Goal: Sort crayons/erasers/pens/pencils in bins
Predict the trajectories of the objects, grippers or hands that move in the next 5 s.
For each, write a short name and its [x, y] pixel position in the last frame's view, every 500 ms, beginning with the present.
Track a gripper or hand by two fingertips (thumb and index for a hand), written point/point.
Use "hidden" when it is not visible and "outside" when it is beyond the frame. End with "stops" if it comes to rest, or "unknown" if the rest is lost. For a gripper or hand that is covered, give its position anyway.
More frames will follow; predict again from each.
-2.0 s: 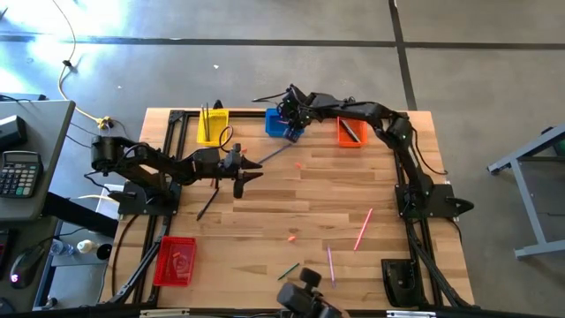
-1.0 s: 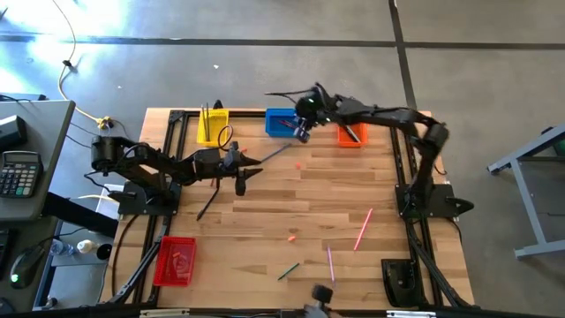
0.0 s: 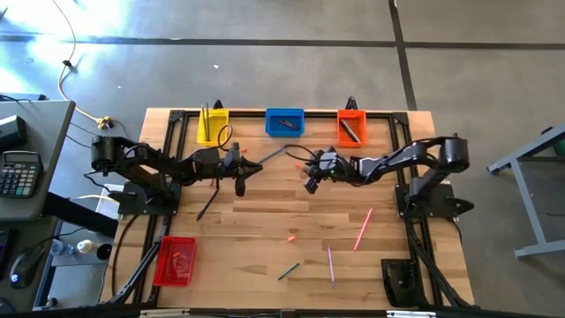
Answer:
small orange cap eraser: [298, 165] [298, 165] [298, 165] [298, 164] [294, 172] [296, 178] [299, 185] [302, 193] [297, 194] [291, 191] [284, 189]
robot's left gripper: [263, 167]/[263, 168] [263, 167]/[263, 168] [262, 167]/[263, 169] [262, 167]/[263, 169] [262, 168]/[262, 169] [263, 175]/[264, 177] [270, 183]/[270, 189] [270, 183]/[270, 188] [270, 183]/[270, 188] [274, 187]/[273, 193] [280, 188]/[279, 196]
robot's right gripper: [302, 169]/[305, 164] [298, 173]/[302, 168] [299, 167]/[302, 164] [300, 164]/[301, 164] [296, 175]/[296, 175] [289, 179]/[289, 179] [302, 193]/[303, 187] [306, 199]/[307, 191] [306, 198]/[307, 196] [299, 194]/[299, 194] [284, 192]/[284, 192]

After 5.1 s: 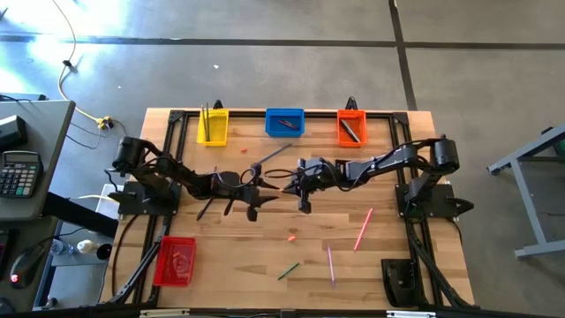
small orange cap eraser: [282, 189] [281, 191] [280, 194] [280, 196] [277, 197] [266, 198] [252, 201] hidden hidden hidden hidden
robot's left gripper: [280, 189]/[279, 196] [279, 190]/[279, 192] [279, 191]/[279, 195] [279, 193]/[279, 196] [279, 195]/[279, 195] [274, 187]/[274, 187] [252, 203]/[252, 203] [208, 239]/[208, 239] [174, 255]/[174, 256] [179, 256]/[179, 256] [182, 254]/[180, 260]
robot's right gripper: [284, 192]/[284, 192] [281, 193]/[281, 193] [281, 195]/[281, 195] [281, 195]/[281, 195] [281, 201]/[281, 196] [298, 194]/[297, 187] [300, 181]/[300, 180] [300, 179]/[300, 179] [300, 174]/[300, 174] [302, 164]/[302, 164] [302, 165]/[302, 165]

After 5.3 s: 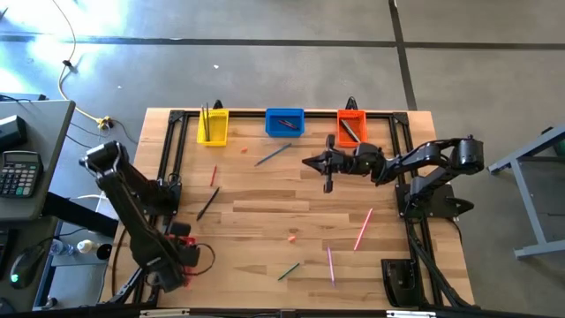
robot's left gripper: [181, 253]/[179, 261] [220, 242]/[220, 242] [257, 219]/[257, 219] [258, 187]/[258, 187] [258, 187]/[258, 187] [257, 190]/[257, 191] [256, 188]/[256, 188] [255, 190]/[255, 190] [254, 196]/[254, 196] stops
robot's right gripper: [302, 161]/[302, 161] [302, 160]/[302, 160] [302, 160]/[302, 160] [302, 158]/[302, 158] [289, 172]/[289, 172] [303, 203]/[303, 203] [318, 229]/[318, 229] [328, 237]/[328, 237] [329, 250]/[333, 246] [331, 257]/[337, 252] [328, 258]/[334, 253]

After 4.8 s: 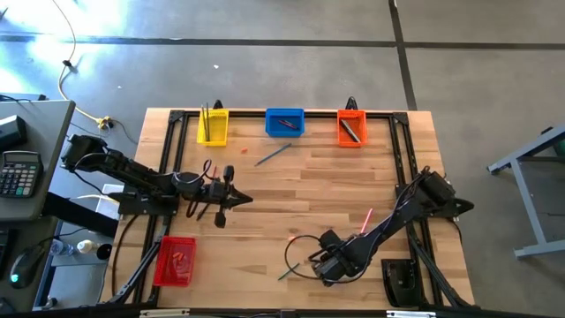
robot's left gripper: [253, 200]/[253, 200] [253, 201]/[253, 201] [253, 202]/[253, 202] [253, 202]/[253, 202] [253, 202]/[253, 202] [253, 202]/[253, 203] [253, 196]/[253, 196] [253, 191]/[253, 191] [253, 191]/[253, 191] [257, 188]/[257, 188] [258, 186]/[258, 186]
robot's right gripper: [327, 259]/[333, 254] [328, 256]/[334, 251] [328, 252]/[328, 252] [320, 252]/[321, 250] [312, 217]/[313, 215] [334, 151]/[335, 150] [348, 117]/[349, 117] [346, 122]/[347, 121] [349, 124]/[352, 123] [345, 116]/[351, 112] [335, 121]/[336, 120]

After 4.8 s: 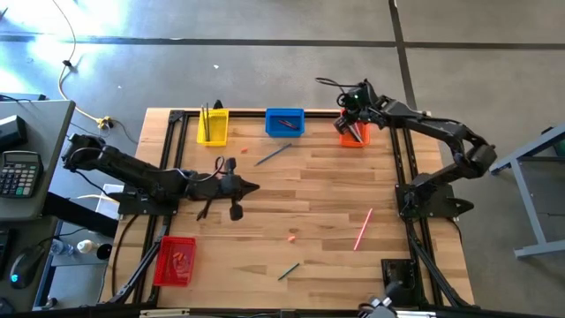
robot's left gripper: [260, 187]/[260, 187] [252, 178]/[252, 178] [226, 168]/[227, 170] [214, 162]/[220, 167] [213, 168]/[218, 172] [214, 173]/[218, 177] [225, 181]/[226, 182] [231, 182]/[231, 185] [235, 183]/[235, 184] [261, 161]/[261, 162] [287, 122]/[287, 122]
robot's right gripper: [343, 114]/[346, 112] [325, 132]/[325, 132] [316, 135]/[316, 135] [315, 133]/[315, 133] [316, 135]/[316, 135] stops

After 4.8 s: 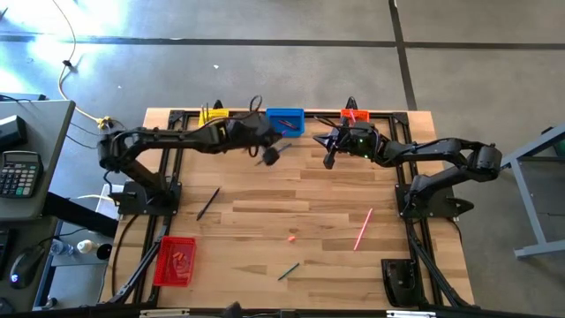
human hand on the left: outside [252, 304]/[245, 292] [256, 292]/[250, 281] [257, 292]/[249, 279] [255, 294]/[246, 281] [253, 307]/[246, 296] outside outside outside outside outside
robot's left gripper: [282, 134]/[282, 134] [293, 114]/[293, 114] [293, 116]/[293, 116] [292, 115]/[294, 117] [288, 102]/[290, 104] [292, 118]/[292, 118] [284, 123]/[285, 123] [265, 157]/[266, 158] [243, 190]/[243, 190] [229, 208]/[230, 212] [211, 198]/[215, 203]

